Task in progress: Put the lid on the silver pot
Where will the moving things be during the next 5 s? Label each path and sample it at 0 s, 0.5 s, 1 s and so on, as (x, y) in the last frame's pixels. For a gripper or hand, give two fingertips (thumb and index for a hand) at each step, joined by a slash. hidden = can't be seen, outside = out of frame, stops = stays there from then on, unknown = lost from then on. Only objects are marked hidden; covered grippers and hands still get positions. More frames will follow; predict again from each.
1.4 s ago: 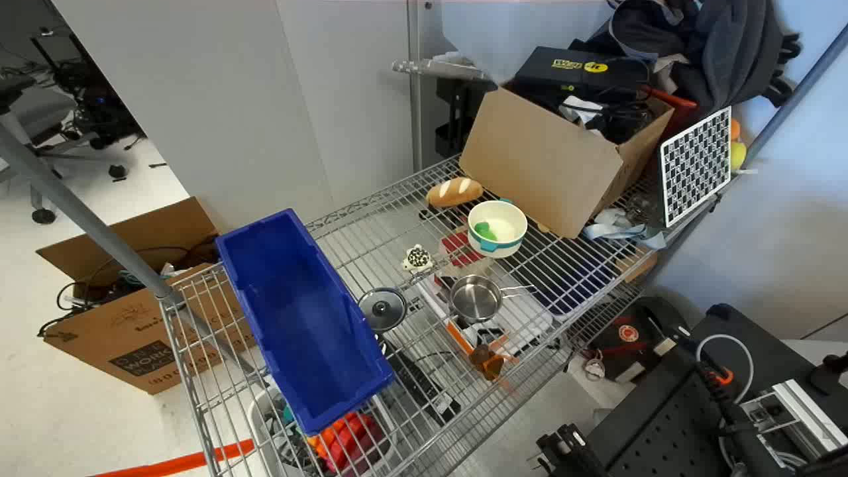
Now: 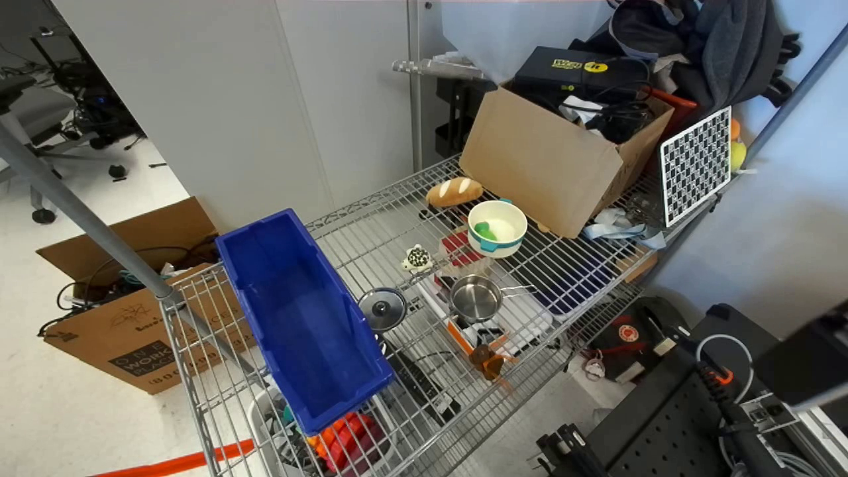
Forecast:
silver pot lid with black knob: (382, 310) (382, 310) (382, 310) (382, 310) (382, 310) (382, 310) (382, 310) (382, 310) (382, 310) (386, 302) (409, 276)
human hand: outside outside outside (822, 244)/(832, 259) (798, 259)/(796, 272) (778, 269)/(772, 280) (764, 274)/(758, 285) (759, 275)/(754, 286) (772, 269)/(768, 280) outside outside
gripper: outside/(784, 385) (695, 261)/(618, 288) (568, 289)/(509, 307) (488, 302)/(434, 308) (444, 299)/(394, 298) (426, 302)/(379, 298) (414, 304)/(369, 298) (402, 309)/(374, 305) (392, 307)/(383, 305) (393, 295)/(383, 295) (417, 270)/(407, 270)

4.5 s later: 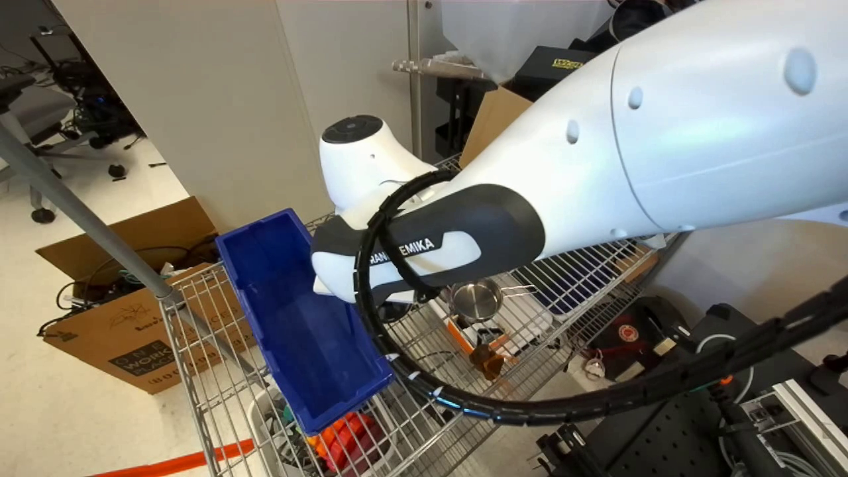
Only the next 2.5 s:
silver pot lid with black knob: (384, 303) (408, 277) (450, 284) (474, 296) stops
gripper: (393, 298)/(383, 297) (414, 271)/(404, 270) (459, 274)/(449, 273) (480, 293)/(470, 292) (488, 297)/(471, 297) (503, 293)/(460, 293)

